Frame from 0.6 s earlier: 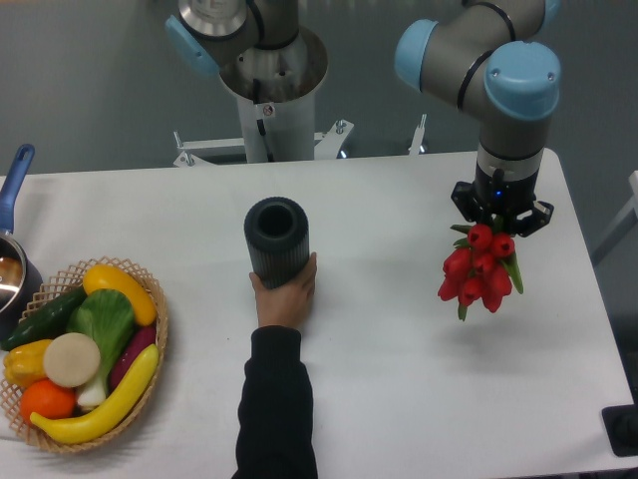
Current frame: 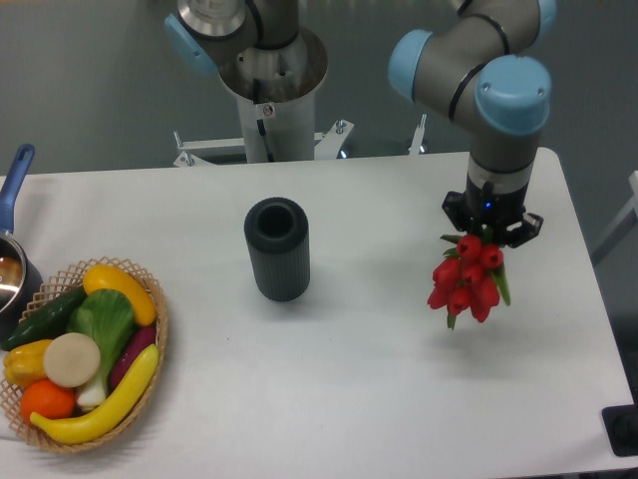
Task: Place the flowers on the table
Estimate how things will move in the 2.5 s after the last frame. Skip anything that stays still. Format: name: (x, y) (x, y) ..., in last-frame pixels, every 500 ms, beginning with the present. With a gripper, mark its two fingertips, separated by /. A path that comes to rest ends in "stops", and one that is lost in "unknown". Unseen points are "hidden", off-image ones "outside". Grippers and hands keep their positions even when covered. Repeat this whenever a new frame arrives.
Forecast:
red tulip bouquet: (470, 277) (445, 315) (422, 362) (413, 375) (435, 380) (457, 385)
gripper: (494, 247)/(479, 243) (471, 281)/(456, 276) (444, 336)/(426, 329) (441, 348)/(406, 333) (467, 335)/(413, 315) (512, 306)/(455, 290)

